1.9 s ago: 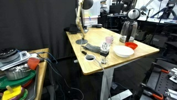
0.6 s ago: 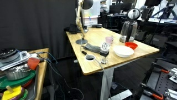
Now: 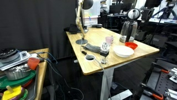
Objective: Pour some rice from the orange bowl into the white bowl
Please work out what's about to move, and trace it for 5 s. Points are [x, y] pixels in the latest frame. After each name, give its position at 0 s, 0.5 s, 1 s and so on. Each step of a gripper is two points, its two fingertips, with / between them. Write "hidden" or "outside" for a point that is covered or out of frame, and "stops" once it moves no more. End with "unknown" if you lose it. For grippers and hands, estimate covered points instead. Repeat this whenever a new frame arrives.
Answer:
black robot gripper: [139, 23]/[145, 26] [139, 34]/[146, 37] [139, 38]/[146, 42] [139, 38]/[146, 42] [137, 40]/[145, 43] [136, 41]/[145, 44] [135, 42]/[144, 45] [135, 43]/[143, 46] [134, 44]/[142, 47] [133, 44]/[142, 47] [132, 44]/[140, 47]

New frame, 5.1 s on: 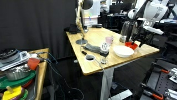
orange bowl: [131, 46] [131, 46] [131, 45] [132, 45] [132, 44] [133, 41] [132, 39] [130, 39] [130, 39] [130, 38] [131, 37]
black robot gripper: [132, 44]/[140, 47] [134, 45]/[136, 46] [135, 45]/[136, 46] [135, 45]/[136, 45] [136, 44]/[137, 44] [136, 41]/[137, 40] [134, 38]/[135, 37] [133, 37]/[134, 37] [133, 37]/[133, 37] [132, 36]/[133, 35] [132, 34]/[133, 34]

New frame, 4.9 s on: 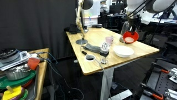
orange bowl: [131, 37] [129, 37] [126, 37] [125, 38] [125, 38] [125, 38] [126, 37] [126, 35] [125, 35] [126, 36] [127, 38]
black robot gripper: [132, 34]/[133, 34] [129, 35]/[130, 33] [126, 35]/[128, 33] [125, 36]/[126, 34] [125, 36]/[126, 35] [125, 37]/[126, 35] [126, 37]/[127, 35] [126, 36]/[127, 35] [125, 36]/[127, 35] [126, 38]/[128, 37] [126, 40]/[128, 38]

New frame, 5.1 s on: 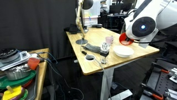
orange bowl: [127, 39] [127, 43] [128, 44] [128, 42] [128, 41] [129, 38] [135, 38] [139, 42] [139, 46] [139, 47] [140, 47]
black robot gripper: [126, 40]/[128, 39] [127, 43]/[128, 41] [127, 42]/[129, 40] [128, 40]/[129, 39] [130, 39]/[131, 37] [133, 37]/[135, 36] [140, 38]/[141, 37] [144, 42]/[145, 42] [145, 46]/[146, 46] [145, 46]/[147, 47] [142, 47]/[150, 48]

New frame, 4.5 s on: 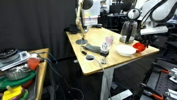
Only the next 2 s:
black robot gripper: [145, 46]/[147, 47] [142, 47]/[150, 48] [140, 48]/[153, 48] [141, 48]/[154, 49] [142, 48]/[155, 49]

